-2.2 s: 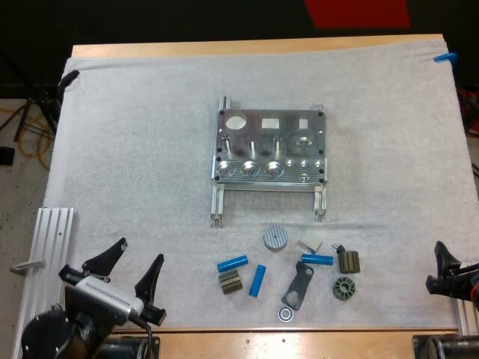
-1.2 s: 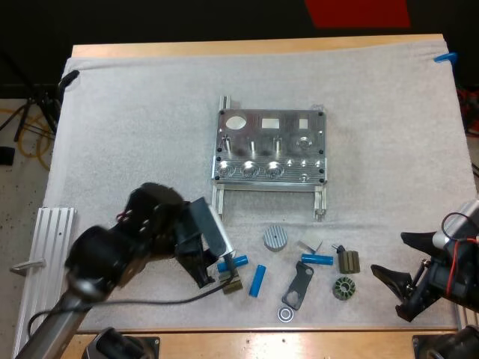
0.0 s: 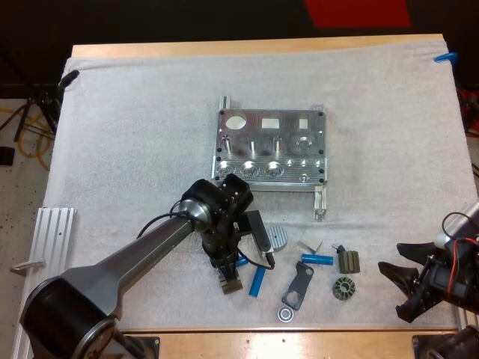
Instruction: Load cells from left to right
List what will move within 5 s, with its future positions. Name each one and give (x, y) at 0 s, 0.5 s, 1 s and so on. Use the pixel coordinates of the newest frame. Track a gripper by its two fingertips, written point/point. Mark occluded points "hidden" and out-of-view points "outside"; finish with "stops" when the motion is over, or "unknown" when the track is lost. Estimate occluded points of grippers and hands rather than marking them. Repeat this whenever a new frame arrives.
blue cylindrical battery cell: (232, 263) (232, 263) (232, 257) (233, 258) (234, 261) (234, 261) (234, 261) hidden hidden (276, 193) hidden
robot's left gripper: (231, 246)/(239, 260) (229, 253)/(237, 267) (234, 254)/(238, 263) (232, 254)/(237, 265) (229, 256)/(234, 267) (230, 256)/(234, 268) (230, 257)/(234, 269) (230, 258)/(234, 269) (225, 242)/(239, 274) (218, 207)/(241, 235) (183, 185)/(212, 208)
robot's right gripper: (380, 267)/(396, 244) (380, 268)/(396, 244) (380, 267)/(397, 245) (361, 266)/(375, 246) (302, 247)/(312, 228) (254, 252)/(260, 234) (234, 267)/(238, 250) (236, 260)/(238, 251) (235, 248)/(239, 239) (264, 201)/(271, 190) (307, 162)/(315, 152)

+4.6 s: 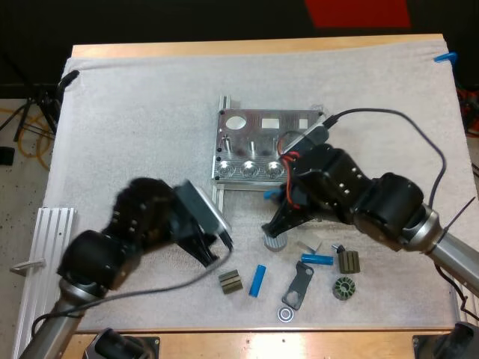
robot's left gripper: (208, 196)/(233, 221) (184, 192)/(212, 216) (177, 199)/(206, 223) stops
robot's right gripper: (273, 195)/(280, 185) (305, 160)/(312, 150) (285, 138)/(292, 130) (285, 148)/(292, 140) (286, 152)/(292, 144) stops

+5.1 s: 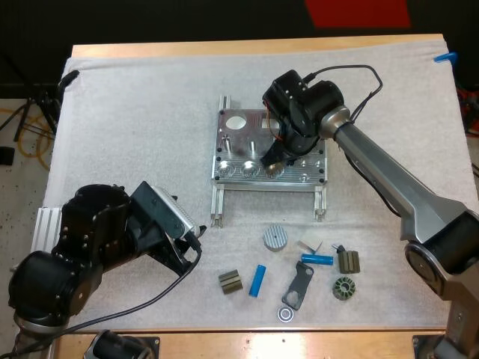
robot's left gripper: (177, 200)/(206, 224) (177, 200)/(206, 224) (177, 200)/(206, 224) (177, 200)/(206, 224) (177, 200)/(206, 224) (198, 235)/(221, 262) (229, 258)/(248, 280) (242, 263)/(263, 279) (254, 282)/(275, 294) (261, 283)/(281, 294) (266, 288)/(275, 293)
robot's right gripper: (287, 152)/(293, 144) (288, 154)/(295, 147) (288, 153)/(294, 145) (288, 153)/(294, 146) (286, 151)/(306, 127) (300, 125)/(323, 100) (321, 193)/(341, 164) (353, 280)/(373, 251) (345, 274)/(365, 244) stops

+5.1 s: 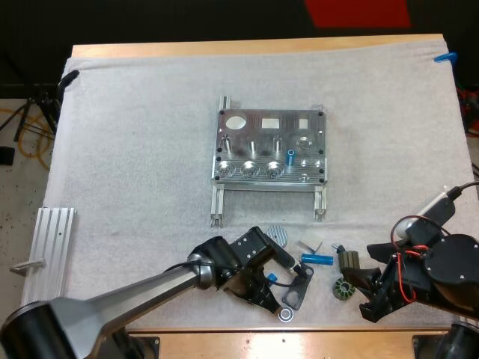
blue cylindrical battery cell: (264, 284) (254, 268) (245, 285) (242, 288) (240, 287) (241, 289) (242, 270) (244, 242) hidden hidden hidden
robot's left gripper: (267, 288)/(275, 293) (251, 268)/(258, 277) (237, 284)/(242, 297) (236, 287)/(241, 299) (237, 284)/(242, 297) (237, 285)/(242, 298) (233, 269)/(248, 302) (200, 215)/(224, 238) (190, 215)/(215, 237) (189, 220)/(214, 242) (189, 220)/(214, 242)
robot's right gripper: (345, 274)/(365, 244) (345, 274)/(365, 244) (307, 280)/(322, 249) (250, 292)/(256, 264) (238, 296)/(243, 268) (241, 286)/(242, 276) (240, 281)/(243, 270) (260, 218)/(266, 208) (285, 175)/(293, 166) (299, 141)/(306, 133) (303, 152)/(309, 144)

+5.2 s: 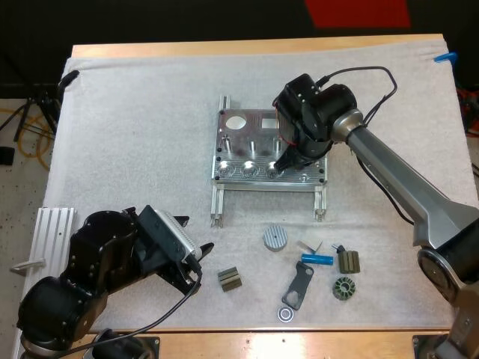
robot's right gripper: (303, 155)/(309, 147) (302, 157)/(308, 149) (301, 155)/(307, 147) (302, 153)/(309, 145) (304, 157)/(310, 149) (305, 161)/(311, 153) (303, 161)/(310, 153) (300, 155)/(306, 148) (302, 154)/(308, 147) (295, 156)/(325, 124) (306, 148)/(343, 112)

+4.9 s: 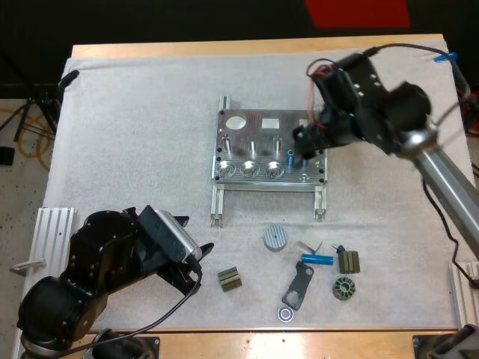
black flat bracket with holes: (298, 286) (298, 286) (298, 286) (298, 286) (298, 286) (298, 286) (298, 286) (298, 286) (302, 283) (302, 274) (289, 274)
robot's left gripper: (189, 220)/(214, 242) (189, 220)/(214, 242) (200, 200)/(224, 224) (269, 207)/(285, 235) (299, 222)/(303, 242) (306, 241)/(310, 260) (308, 247)/(311, 257) (321, 258)/(323, 268) (324, 251)/(328, 270) (322, 250)/(325, 262) (303, 255)/(304, 267)
robot's right gripper: (301, 142)/(336, 107) (338, 184)/(379, 148) (372, 227)/(416, 188) (388, 291)/(424, 249) (395, 293)/(434, 251) stops

